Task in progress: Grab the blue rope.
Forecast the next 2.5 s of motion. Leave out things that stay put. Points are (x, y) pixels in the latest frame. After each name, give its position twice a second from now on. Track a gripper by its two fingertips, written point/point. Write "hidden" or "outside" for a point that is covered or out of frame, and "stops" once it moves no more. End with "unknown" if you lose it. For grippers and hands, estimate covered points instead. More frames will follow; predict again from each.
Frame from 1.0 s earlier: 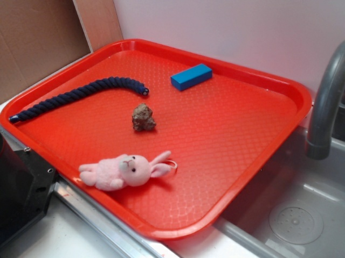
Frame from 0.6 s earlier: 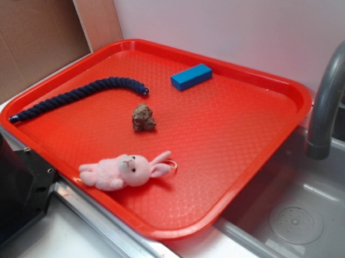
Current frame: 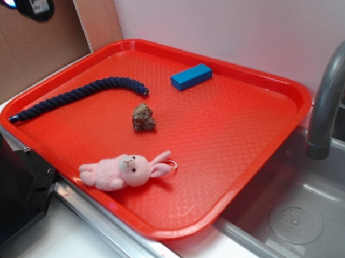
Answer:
robot's right gripper: (20, 7)/(44, 16) (49, 37)/(66, 51) (74, 71)/(88, 85) (81, 94)/(95, 107) (83, 96)/(90, 103) (75, 88)/(82, 94)

